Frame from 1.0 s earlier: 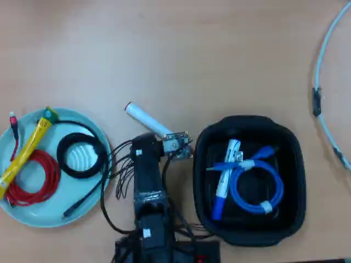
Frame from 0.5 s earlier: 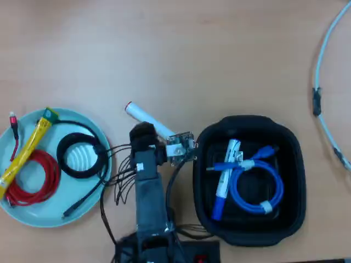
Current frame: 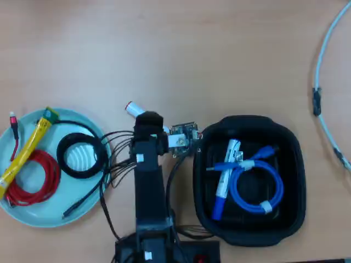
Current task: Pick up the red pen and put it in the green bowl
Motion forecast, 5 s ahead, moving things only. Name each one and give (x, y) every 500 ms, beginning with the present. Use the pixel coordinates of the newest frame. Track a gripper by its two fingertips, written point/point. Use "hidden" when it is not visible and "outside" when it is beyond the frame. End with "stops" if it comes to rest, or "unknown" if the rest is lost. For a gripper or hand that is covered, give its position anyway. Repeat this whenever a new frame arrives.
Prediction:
white pen with red cap: (160, 129) (160, 129) (160, 129) (160, 128) (160, 128) (159, 125) (154, 124) (136, 116) (89, 133) (54, 155) (52, 161)
gripper: (148, 120)/(145, 137) (151, 115)/(143, 129) (150, 125)/(143, 138) (152, 130)/(144, 141) (152, 126)/(144, 137) (147, 134)/(146, 135) (142, 132)/(141, 133) (126, 117)/(126, 119) (76, 132)/(77, 134) (35, 161)/(37, 163) (35, 168)/(37, 169)

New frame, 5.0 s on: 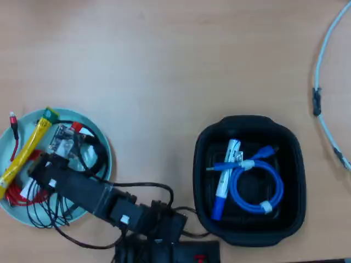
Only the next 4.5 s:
gripper: (35, 168)/(37, 169) (33, 172)/(35, 173) (28, 174)/(35, 178) (19, 170)/(51, 185) (31, 153)/(62, 173) (94, 108)/(109, 137) (132, 129)/(142, 158) (147, 143)/(150, 173) (154, 152)/(155, 181) (154, 155)/(154, 184)

